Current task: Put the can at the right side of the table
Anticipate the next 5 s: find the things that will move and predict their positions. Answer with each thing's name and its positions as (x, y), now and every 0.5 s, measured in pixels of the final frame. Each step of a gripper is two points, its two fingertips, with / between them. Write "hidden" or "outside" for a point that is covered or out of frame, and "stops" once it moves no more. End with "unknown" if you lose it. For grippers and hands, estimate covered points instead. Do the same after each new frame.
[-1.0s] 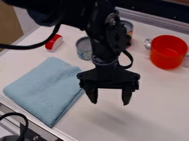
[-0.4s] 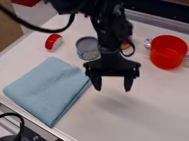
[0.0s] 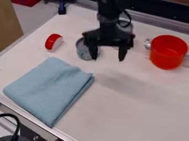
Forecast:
peach can: (121, 34) (121, 34) (121, 34) (121, 34) (121, 34) (121, 34) (121, 35) (120, 41) (125, 49) (127, 55) (126, 63)
black robot gripper: (95, 60)/(121, 61) (97, 36)/(121, 41) (99, 26)/(121, 29) (100, 18)/(122, 20) (101, 14)/(122, 15) (106, 18)/(126, 18) (107, 24)/(127, 24) (109, 34)/(130, 35) (114, 41)/(137, 42) (116, 48)/(140, 50) (115, 56)/(139, 58)

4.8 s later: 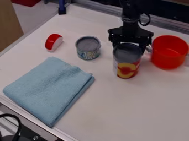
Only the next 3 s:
peach can: (127, 61) (124, 67) (121, 81) (123, 95) (124, 108) (125, 114) (125, 114)
black robot gripper: (116, 53)/(140, 55) (114, 60)/(138, 63) (112, 72)/(137, 77) (115, 82)/(141, 91) (119, 93)/(145, 105) (119, 86)/(146, 97) (118, 74)/(145, 84)

